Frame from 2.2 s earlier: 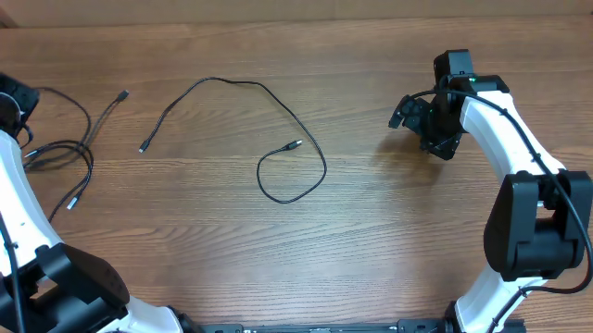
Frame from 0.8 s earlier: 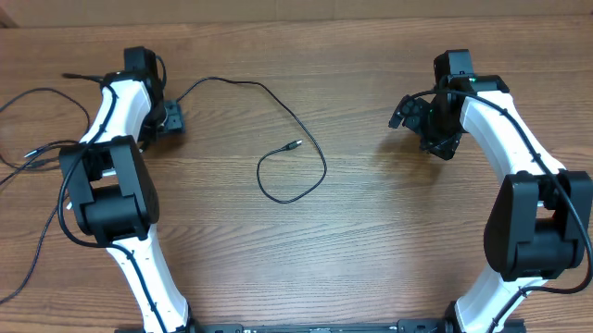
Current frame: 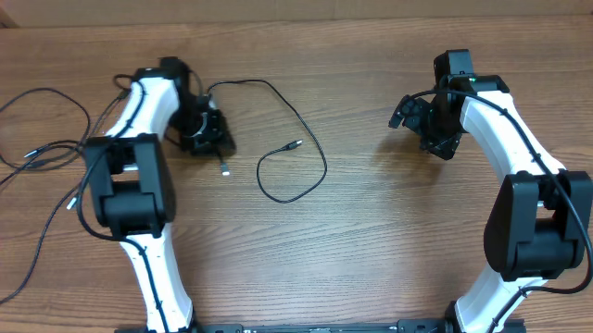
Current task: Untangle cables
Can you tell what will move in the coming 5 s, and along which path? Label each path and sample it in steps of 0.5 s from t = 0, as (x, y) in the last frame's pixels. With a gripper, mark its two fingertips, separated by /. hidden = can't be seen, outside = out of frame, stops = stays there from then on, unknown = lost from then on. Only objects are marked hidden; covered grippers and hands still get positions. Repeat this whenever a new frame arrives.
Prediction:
short black USB cable: (271, 142) (286, 137) (285, 137) (283, 135) (283, 130) (285, 131) (288, 139) stops
robot's left gripper: (223, 153)/(239, 147) (257, 159)/(277, 156) (249, 149)/(289, 149) (236, 158)/(276, 159) (239, 147)/(256, 144) (260, 166)/(262, 165) (252, 185)/(268, 185) (245, 174)/(266, 175) (280, 139)/(303, 143) (291, 136)/(301, 139) (281, 131)/(284, 132)

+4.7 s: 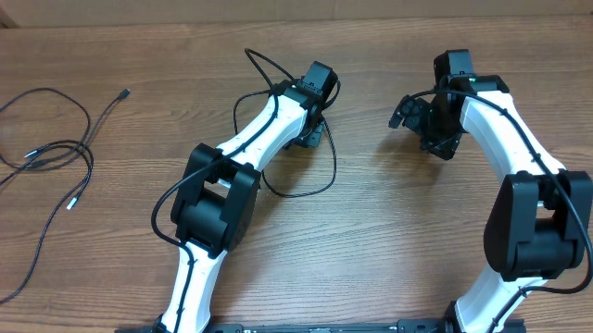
short black USB cable: (285, 142) (284, 141) (284, 141) (285, 143) (285, 144) (285, 145) (285, 144) (276, 145) (265, 145) stops
robot's left gripper: (291, 133)/(299, 135) (267, 131)/(274, 131) (266, 130)/(289, 134) (281, 135)/(303, 145) (283, 136)/(304, 148) (292, 149)/(312, 164) (303, 136)/(315, 143) (247, 137)/(254, 138) (222, 141)/(247, 138) (213, 137)/(254, 133) (214, 149)/(254, 145)

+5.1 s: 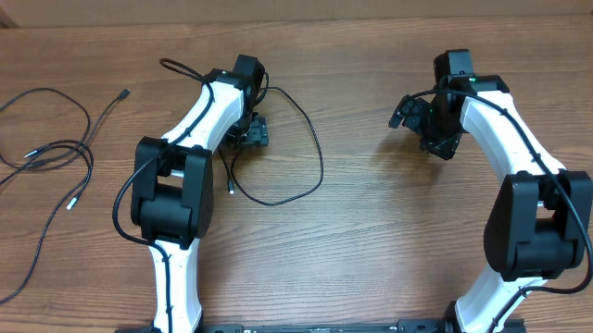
short black USB cable: (263, 145) (272, 143) (276, 141) (280, 140) (284, 138) (257, 122) (156, 90) (85, 122) (66, 159) stops
robot's left gripper: (218, 148)/(252, 144) (241, 146)/(247, 145) (236, 136)/(260, 138) (250, 130)/(258, 130) (253, 131)/(253, 131) (233, 102)/(233, 102) (119, 72)/(119, 72) (33, 116)/(33, 116) outside/(33, 113) stops

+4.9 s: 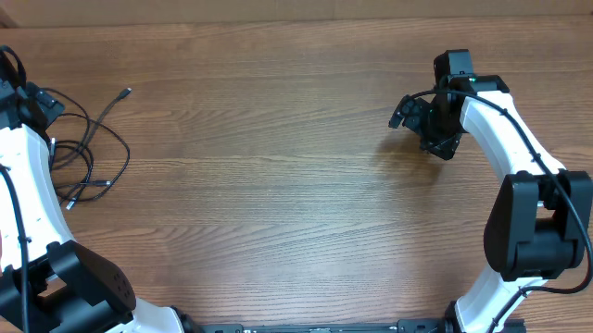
robot's left gripper: outside/(35, 113) outside/(35, 113) outside/(35, 113) outside/(35, 113) outside/(35, 113) outside/(35, 113) outside/(35, 113) outside/(35, 113) outside/(19, 105) (28, 103)/(76, 62) (102, 70)/(152, 47)

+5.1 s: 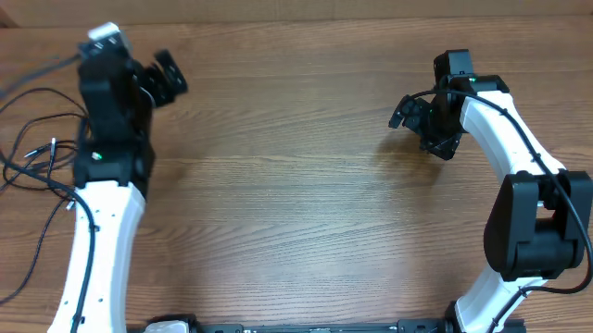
robot's left gripper: (122, 78)/(170, 60) (163, 147)/(205, 136) (174, 196)/(213, 185) (172, 224)/(210, 210) (157, 204)/(202, 195) (154, 198)/(202, 193) stops

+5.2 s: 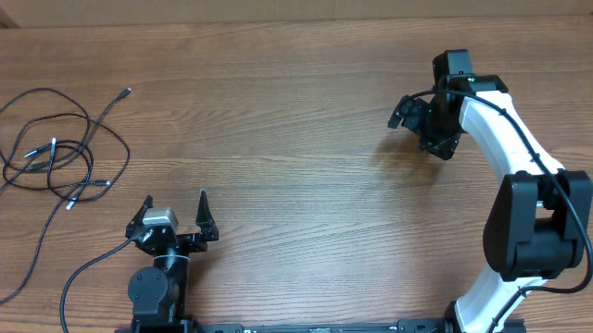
robot's right gripper: (390, 127)/(426, 148) (374, 114)/(414, 132) (412, 95)/(457, 112) (452, 129)/(499, 137) (456, 189)/(500, 191) (418, 224)/(457, 231) (403, 239)/(439, 247) (403, 238)/(438, 246) (404, 230)/(438, 237) (443, 195)/(478, 174) (435, 192)/(470, 172)

